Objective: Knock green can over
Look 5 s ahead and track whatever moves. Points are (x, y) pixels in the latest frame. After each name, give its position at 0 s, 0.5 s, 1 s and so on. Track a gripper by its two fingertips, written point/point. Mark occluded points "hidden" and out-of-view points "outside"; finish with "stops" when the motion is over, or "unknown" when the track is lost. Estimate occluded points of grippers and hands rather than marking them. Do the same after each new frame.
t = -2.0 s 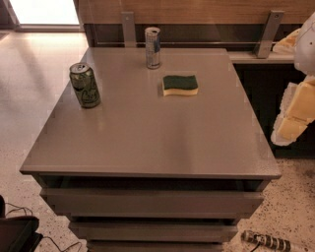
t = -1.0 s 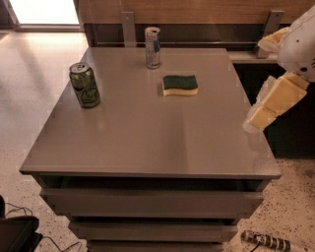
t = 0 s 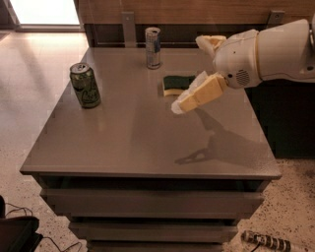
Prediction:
robot gripper: (174, 109)/(197, 40) (169, 108)/(191, 40) (156, 103)/(178, 40) (135, 97)/(159, 41) (115, 94)/(145, 45) (99, 96)/(132, 48) (85, 99)/(120, 54) (78, 101)/(114, 58) (71, 103)/(108, 62) (67, 102)/(100, 66) (68, 93)/(87, 71)

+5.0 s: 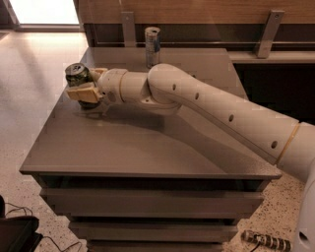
green can: (83, 86) (80, 88) (79, 88) (80, 86) (85, 82) (98, 78) (110, 79) (121, 80) (127, 81) (125, 89) (120, 94)
robot gripper: (68, 93)/(87, 71) (67, 91)/(82, 73) (65, 90)/(79, 74) (67, 89)/(81, 72) (72, 85)/(85, 68) (86, 82)/(98, 66) (98, 83)/(109, 66) (108, 86)/(118, 69) (113, 87)/(123, 70) (112, 95)/(121, 79) (108, 101)/(117, 84)

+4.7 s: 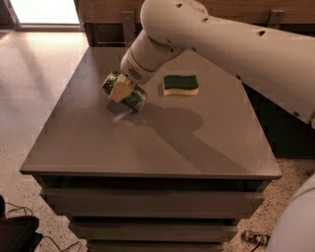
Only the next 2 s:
green can: (125, 92) (118, 94) (112, 97) stops
robot gripper: (112, 98)/(121, 81) (107, 103)/(115, 86) (102, 108)/(109, 91) stops

